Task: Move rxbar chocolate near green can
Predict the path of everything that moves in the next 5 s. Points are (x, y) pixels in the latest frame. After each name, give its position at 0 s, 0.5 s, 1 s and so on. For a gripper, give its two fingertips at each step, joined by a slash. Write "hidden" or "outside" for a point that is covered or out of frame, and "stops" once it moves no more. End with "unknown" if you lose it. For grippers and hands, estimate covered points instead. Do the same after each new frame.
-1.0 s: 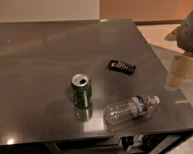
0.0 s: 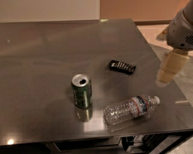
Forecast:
black rxbar chocolate bar: (122, 67) (122, 67) (122, 67) (122, 67) (122, 67) (122, 67) (122, 67) (122, 68) (121, 69) (116, 72) (110, 75)
robot gripper with beige fingers: (161, 85)/(158, 38) (145, 83)/(144, 42) (134, 84)/(135, 47) (130, 84)/(131, 51) (127, 83)/(129, 54) (124, 82)/(127, 56) (122, 80)/(125, 59) (122, 74)/(123, 62) (121, 72)/(122, 63) (116, 75)/(117, 66) (111, 78)/(112, 69)

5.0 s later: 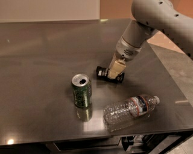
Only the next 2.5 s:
black rxbar chocolate bar: (110, 75) (103, 78) (98, 81) (96, 82) (94, 82) (93, 83)
robot gripper with beige fingers: (111, 78)/(112, 69) (104, 81)/(104, 72) (99, 83)/(98, 74) (97, 85)/(96, 76) (96, 84)/(95, 75) (96, 90)/(94, 68)

